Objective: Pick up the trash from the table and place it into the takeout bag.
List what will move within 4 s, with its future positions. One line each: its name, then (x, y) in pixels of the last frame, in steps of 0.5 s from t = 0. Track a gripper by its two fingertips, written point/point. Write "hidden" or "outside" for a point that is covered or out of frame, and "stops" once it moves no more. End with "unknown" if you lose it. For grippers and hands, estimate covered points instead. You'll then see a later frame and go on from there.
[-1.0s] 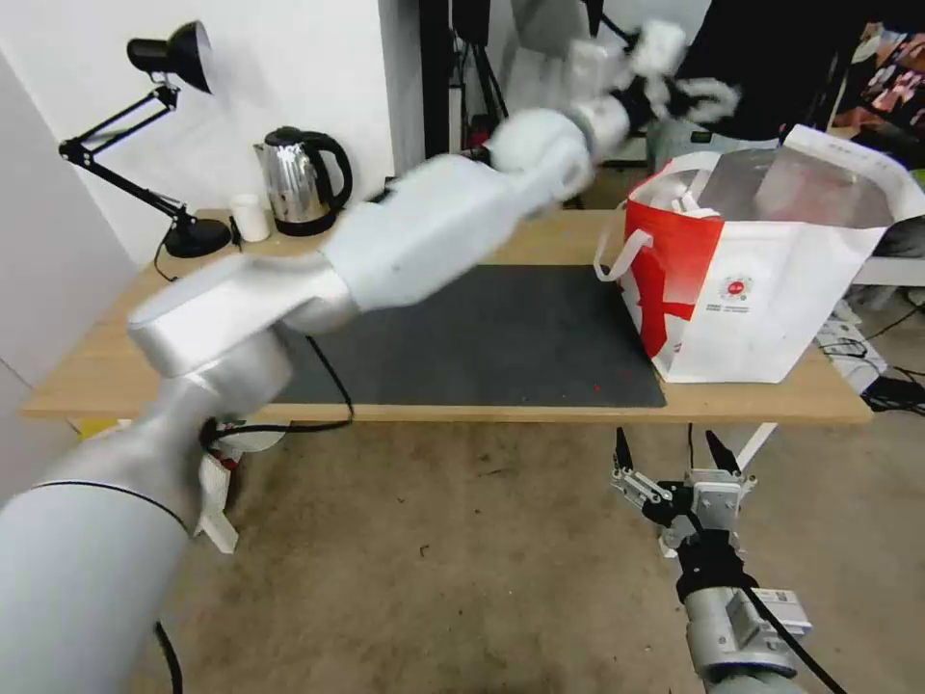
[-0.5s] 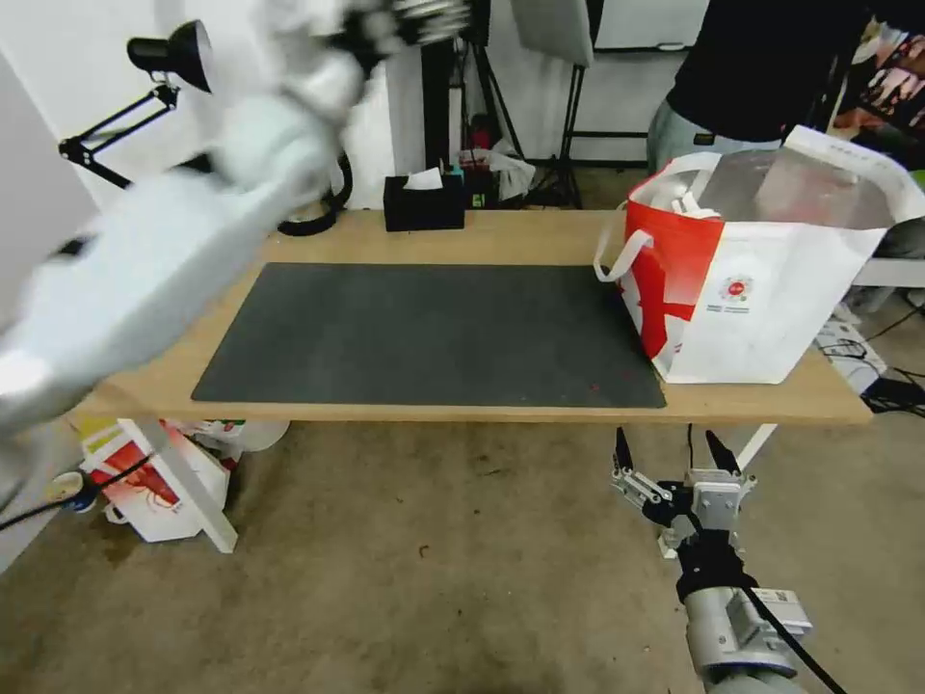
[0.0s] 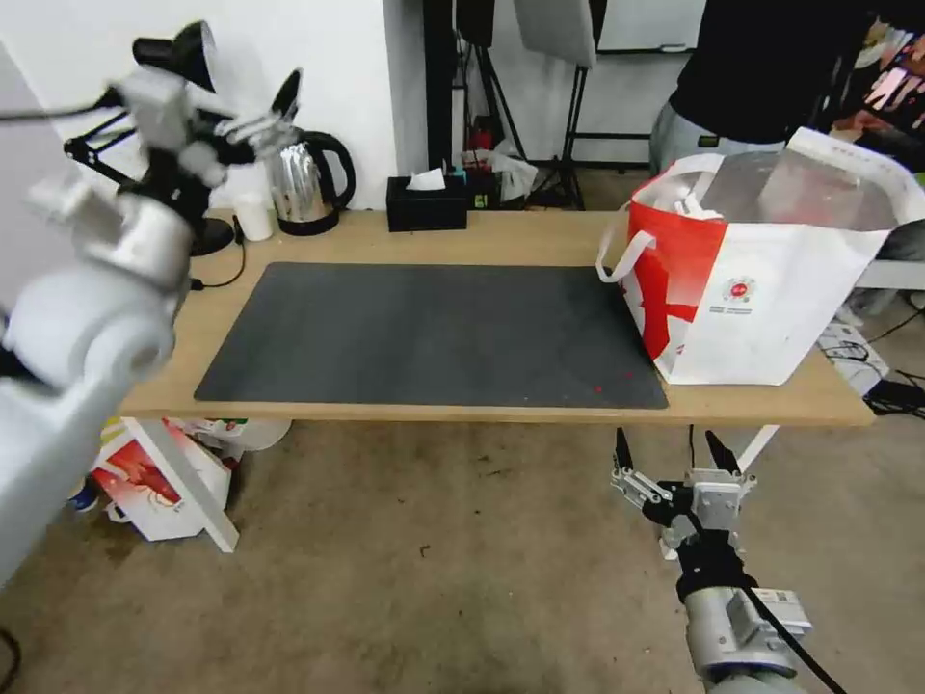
robot's left gripper: (199, 50)/(295, 75) (213, 224)/(302, 232) (255, 331)/(335, 329) (268, 372)/(348, 371) (280, 412)/(356, 410) (277, 424)/(353, 423) stops

